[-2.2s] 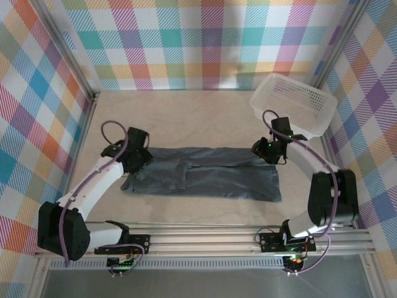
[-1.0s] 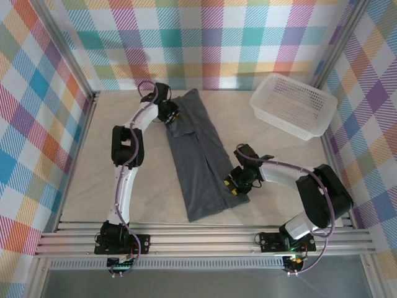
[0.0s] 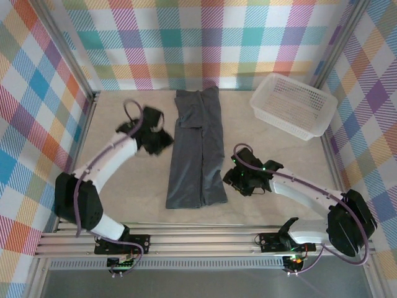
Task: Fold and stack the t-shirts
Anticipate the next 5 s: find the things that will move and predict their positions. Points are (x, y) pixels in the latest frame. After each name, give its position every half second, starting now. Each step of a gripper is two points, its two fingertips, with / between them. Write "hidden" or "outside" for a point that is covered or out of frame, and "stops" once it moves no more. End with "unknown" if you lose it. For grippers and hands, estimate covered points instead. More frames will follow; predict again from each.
dark grey t-shirt: (197, 151) (197, 151) (197, 151) (197, 150) (197, 150) (197, 150) (197, 150) (199, 155) (200, 146) (200, 137) (200, 135)
robot's left gripper: (166, 149)/(172, 145) (164, 204)/(173, 200) (166, 205)/(171, 203) (177, 195)/(177, 195) (172, 200)/(172, 200) (172, 200)/(172, 200) (172, 199)/(172, 199) (172, 205)/(172, 205) (176, 172)/(176, 172) (176, 143)/(176, 143) (178, 134)/(179, 134)
robot's right gripper: (226, 181)/(235, 188) (220, 199)/(230, 202) (221, 200)/(228, 202) (214, 196)/(214, 196) (222, 200)/(229, 203) (218, 198)/(222, 199) (224, 199)/(224, 199) (226, 210)/(226, 210) (220, 175)/(220, 175) (224, 147)/(224, 147) (223, 137)/(223, 137)

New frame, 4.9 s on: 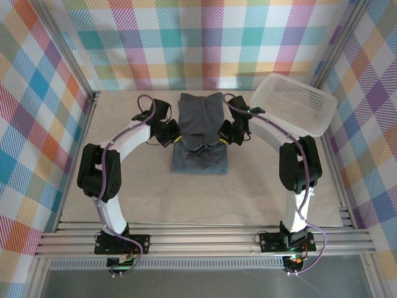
dark grey t-shirt: (200, 135) (200, 132) (200, 132) (200, 132) (201, 132) (202, 157) (201, 151) (200, 145) (199, 143) (199, 141) (189, 137)
robot's left gripper: (179, 137)/(179, 137) (176, 128)/(182, 123) (166, 163)/(174, 154) (176, 169)/(181, 163) (177, 158)/(177, 158) (175, 182)/(175, 182) (175, 153)/(175, 153) (174, 126)/(174, 126) (166, 130)/(173, 119) (196, 172)/(200, 155) (204, 156)/(204, 150)
robot's right gripper: (223, 140)/(223, 140) (220, 127)/(226, 131) (223, 147)/(234, 153) (220, 161)/(227, 166) (223, 159)/(223, 159) (229, 187)/(229, 187) (229, 153)/(229, 154) (225, 125)/(225, 125) (232, 122)/(238, 128) (230, 144)/(237, 150) (232, 145)/(238, 151)

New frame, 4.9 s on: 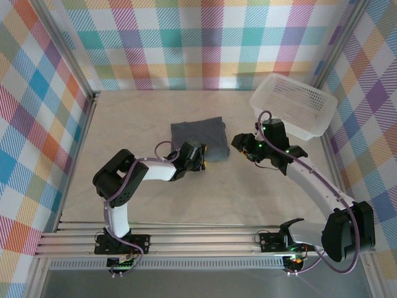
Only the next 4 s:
dark grey t-shirt: (199, 141) (160, 125) (122, 110) (117, 110) stops
robot's left gripper: (204, 160)/(204, 148) (175, 140)/(175, 140) (122, 119)/(122, 119) (114, 122)/(115, 120) (103, 125)/(112, 106) (99, 168)/(116, 152) (107, 163)/(126, 153) (111, 162)/(130, 153) (122, 148)/(142, 144)
robot's right gripper: (232, 143)/(238, 149) (232, 146)/(239, 152) (231, 146)/(237, 152) (229, 146)/(235, 151) (231, 137)/(248, 146) (258, 160)/(280, 162) (259, 154)/(281, 153) (262, 147)/(283, 147) (262, 139)/(283, 139)

